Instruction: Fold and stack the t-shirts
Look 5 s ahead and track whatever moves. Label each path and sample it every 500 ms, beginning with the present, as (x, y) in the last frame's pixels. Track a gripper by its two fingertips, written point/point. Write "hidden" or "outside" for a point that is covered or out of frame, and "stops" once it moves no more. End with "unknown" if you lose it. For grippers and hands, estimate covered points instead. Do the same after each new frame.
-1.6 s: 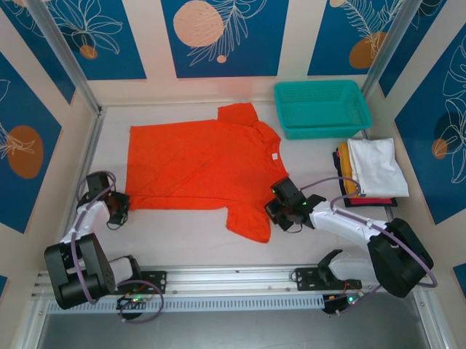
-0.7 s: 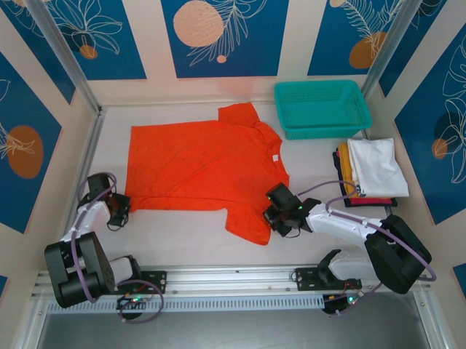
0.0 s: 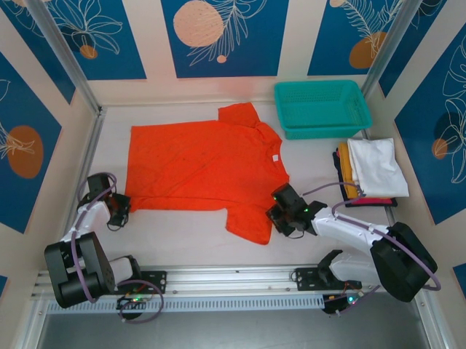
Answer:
orange-red t-shirt: (212, 168) (212, 168) (212, 168) (213, 168) (210, 158) (208, 153) stops
robot's left gripper: (127, 211)/(127, 211) (127, 211)/(127, 211) (127, 211)/(127, 211) (124, 205)/(124, 205) (122, 194)/(122, 194) (119, 185)/(119, 185) (119, 180)/(119, 180) (120, 173)/(120, 173) (123, 168)/(123, 168) (125, 164)/(125, 164) (128, 164)/(128, 164)
robot's right gripper: (270, 215)/(275, 221) (271, 213)/(274, 218) (272, 215)/(273, 216) (274, 208)/(275, 208) (273, 180)/(273, 180) (271, 162)/(271, 162) (267, 150)/(268, 151) (267, 147)/(267, 147) (267, 145)/(267, 146) stops

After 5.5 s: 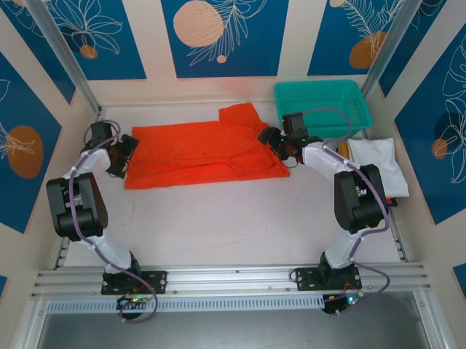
orange-red t-shirt: (208, 150) (208, 150) (212, 168) (214, 187) (215, 191) stops
robot's left gripper: (127, 168)/(137, 146) (144, 174)/(157, 155) (143, 189)/(157, 170) (140, 217)/(157, 198) (132, 172)/(143, 156) (135, 162)/(141, 152) (138, 166)/(142, 159) (140, 163)/(140, 163) stops
robot's right gripper: (261, 138)/(272, 148) (252, 159)/(263, 166) (261, 183)/(273, 190) (269, 211)/(282, 218) (248, 173)/(262, 177) (242, 176)/(256, 180) (242, 176)/(256, 180) (253, 167)/(266, 172) (261, 144)/(271, 146) (266, 149)/(274, 150) (264, 151)/(272, 151)

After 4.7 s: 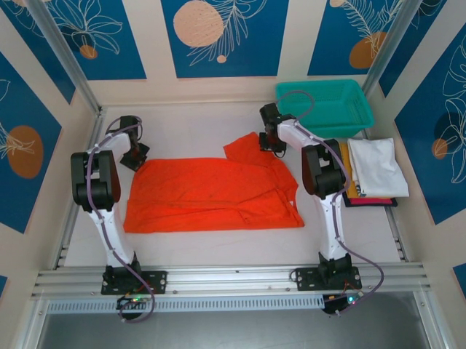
orange-red t-shirt: (215, 191) (215, 191) (215, 191) (215, 191) (215, 193) (214, 196) (214, 200) (213, 206) stops
robot's left gripper: (142, 163)/(142, 163) (142, 163)/(142, 163) (142, 163)/(142, 163) (141, 156)/(141, 156) (138, 160)/(138, 160) (135, 166)/(135, 166) (130, 170)/(130, 170) (130, 182)/(130, 182) (131, 190)/(131, 190) (133, 203)/(133, 203) (134, 208)/(134, 208)
robot's right gripper: (265, 149)/(273, 149) (264, 152)/(271, 152) (266, 151)/(267, 151) (268, 138)/(269, 138) (273, 145)/(274, 145) (280, 153)/(281, 153) (283, 167)/(284, 167) (290, 184)/(290, 184) (293, 198)/(294, 198) (291, 205)/(292, 205) (291, 210)/(291, 210)

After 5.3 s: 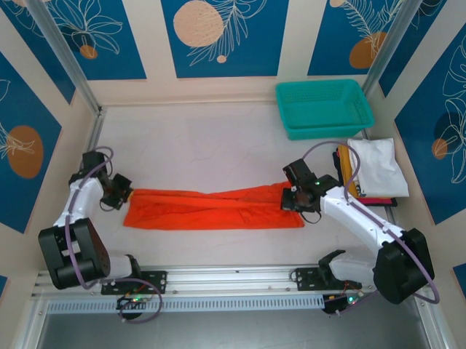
orange-red t-shirt: (215, 208) (215, 208) (214, 208) (214, 208) (213, 206) (210, 201) (204, 183) (204, 181) (204, 181) (208, 182) (214, 182)
robot's left gripper: (131, 195)/(131, 195) (128, 188)/(128, 188) (132, 203)/(132, 203) (123, 213)/(134, 196) (143, 196)/(157, 183) (145, 214)/(158, 200) (159, 221)/(173, 205) (163, 226)/(180, 210) (147, 202)/(163, 188) (159, 220)/(168, 212) (179, 229)/(188, 222)
robot's right gripper: (289, 204)/(290, 204) (285, 206)/(286, 207) (285, 213)/(285, 213) (277, 207)/(293, 208) (268, 202)/(281, 204) (257, 178)/(270, 180) (234, 137)/(245, 141) (230, 124)/(242, 129) (216, 143)/(231, 142) (211, 164)/(226, 163) (228, 156)/(240, 158)

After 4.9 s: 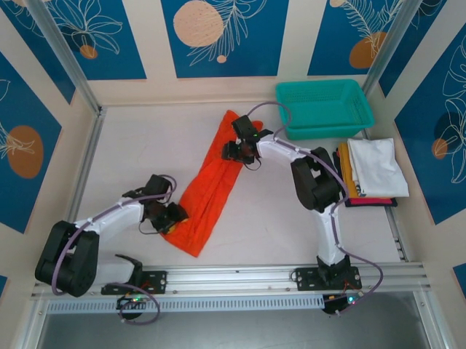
orange-red t-shirt: (213, 183) (220, 177) (221, 175) (221, 174) (221, 174) (221, 174) (223, 177) (224, 179) (226, 179) (227, 169) (227, 162)
robot's left gripper: (176, 227)/(186, 220) (201, 228)/(211, 222) (195, 218)/(215, 206) (167, 184)/(186, 171) (163, 183)/(181, 168) (161, 186)/(178, 171) (160, 188)/(176, 172) (160, 189)/(177, 173) (162, 189)/(178, 173) stops
robot's right gripper: (226, 156)/(238, 158) (227, 140)/(237, 143) (229, 141)/(244, 141) (230, 180)/(245, 165) (211, 234)/(213, 216) (211, 240)/(210, 224) (211, 245)/(210, 231) (211, 235)/(211, 234) (225, 239)/(225, 239) (226, 202)/(226, 201) (227, 180)/(227, 179)

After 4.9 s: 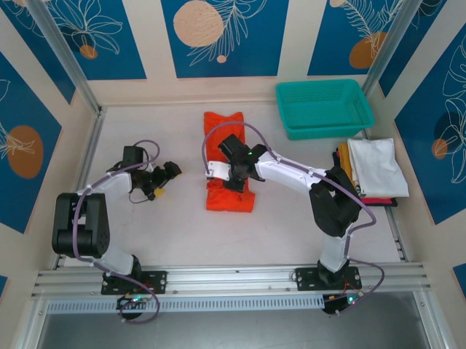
orange-red t-shirt: (227, 163) (226, 160) (226, 158) (226, 155) (226, 155) (226, 155) (226, 155) (226, 155) (226, 157) (226, 170) (226, 186)
robot's left gripper: (164, 190)/(180, 174) (165, 190)/(180, 174) (165, 190)/(180, 175) (165, 190)/(180, 175) (171, 189)/(187, 174) (210, 172)/(215, 169) (212, 178)/(217, 175) (212, 178)/(217, 174) (212, 179)/(217, 175) (216, 199)/(222, 195) (210, 210)/(217, 206)
robot's right gripper: (227, 184)/(227, 183) (226, 172)/(226, 171) (225, 166)/(225, 166) (225, 164)/(225, 163) (224, 162)/(232, 145) (236, 175)/(247, 172) (228, 170)/(237, 170) (240, 141)/(251, 142) (232, 157)/(237, 156) (239, 178)/(242, 177) (247, 179)/(258, 176)

